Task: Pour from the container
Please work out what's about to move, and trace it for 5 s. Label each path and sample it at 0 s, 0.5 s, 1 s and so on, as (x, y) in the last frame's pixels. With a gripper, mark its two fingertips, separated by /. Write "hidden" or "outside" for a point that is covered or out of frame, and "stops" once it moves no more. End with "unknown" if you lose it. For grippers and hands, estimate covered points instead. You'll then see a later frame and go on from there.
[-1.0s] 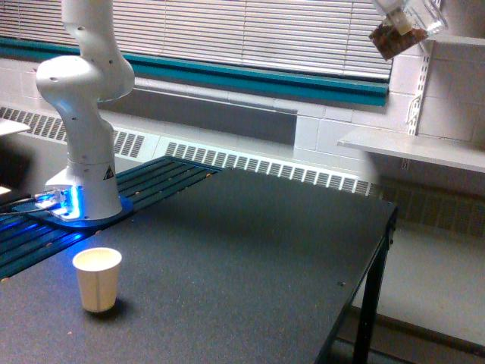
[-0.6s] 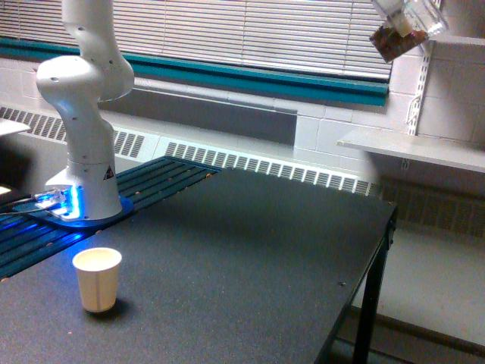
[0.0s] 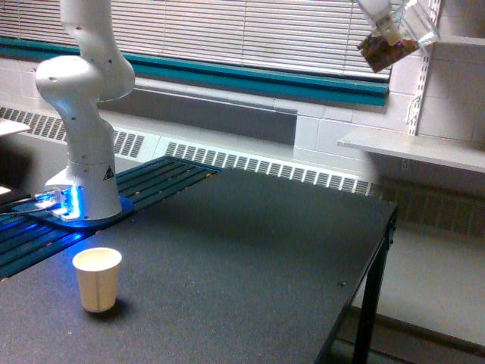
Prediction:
clear jar of almonds: (396, 36) (351, 52) (283, 74) (206, 102) (147, 132) (108, 147) (87, 153) (73, 163) (67, 172) (61, 180) (51, 187)
gripper: (396, 45)/(395, 45) (354, 60)/(354, 60) (285, 84)/(286, 84) (205, 114)/(208, 114) (141, 139)/(144, 140) (105, 156)/(108, 156) (82, 161)/(86, 161) (68, 169)/(72, 170) (60, 174)/(63, 175) (58, 184)/(61, 184) (46, 189)/(49, 189)

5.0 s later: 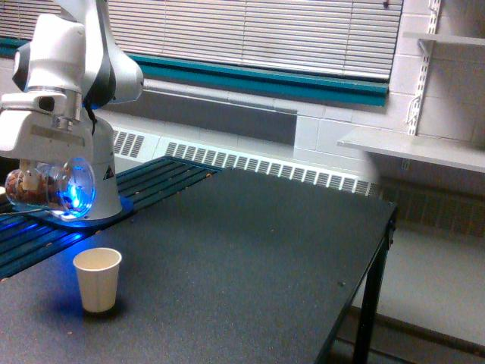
clear jar of almonds: (51, 187) (46, 190) (42, 190) (42, 192) (41, 192) (37, 191) (38, 191) (37, 190) stops
gripper: (46, 189)/(49, 189) (41, 192)/(44, 193) (35, 193)/(39, 194) (36, 195)/(40, 195) (36, 195)/(39, 196) (32, 195)/(35, 196) (32, 195)/(35, 195) (32, 194)/(34, 194) (30, 193)/(33, 194) (32, 191)/(34, 191) (30, 189)/(33, 190)

